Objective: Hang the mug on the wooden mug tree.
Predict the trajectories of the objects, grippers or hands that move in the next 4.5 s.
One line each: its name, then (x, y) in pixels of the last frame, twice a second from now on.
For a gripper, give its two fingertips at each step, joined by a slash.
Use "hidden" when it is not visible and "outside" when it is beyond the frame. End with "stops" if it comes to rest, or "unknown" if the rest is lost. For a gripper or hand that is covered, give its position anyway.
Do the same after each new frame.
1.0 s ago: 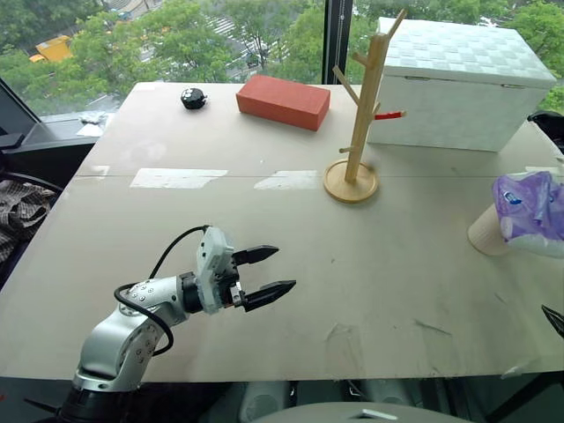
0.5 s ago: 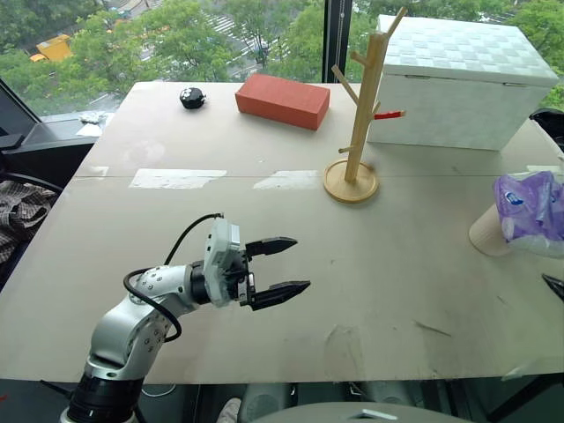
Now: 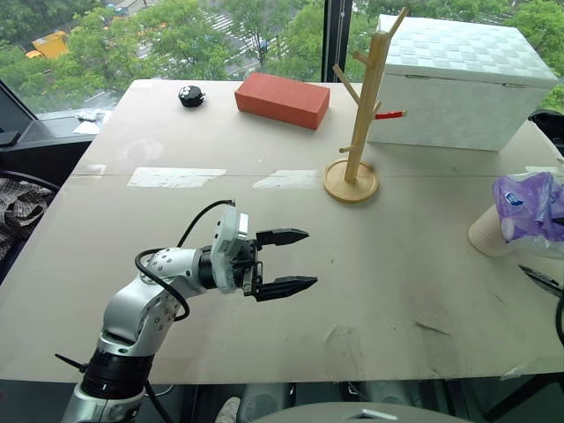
purple tissue pack: (534, 214) (528, 207) (561, 129) (523, 184) stops
pale pink mug: (505, 223) (505, 223) (505, 223) (505, 223) (505, 223) (505, 223) (490, 213) (456, 179) (422, 144) (401, 129)
left gripper: (309, 234)/(318, 279) (309, 233)/(323, 276) (308, 231)/(322, 275) (302, 225)/(319, 269) (305, 219)/(319, 263) (306, 219)/(317, 265) (297, 219)/(311, 264) (279, 216)/(298, 257) (262, 213)/(284, 250) (246, 213)/(271, 249)
right gripper: (518, 265)/(552, 220) (516, 229)/(538, 202) outside (516, 194)/(532, 174) outside (528, 231)/(550, 224) (505, 227)/(516, 216) (471, 183)/(480, 170) (437, 138)/(443, 124) (416, 116)/(421, 103)

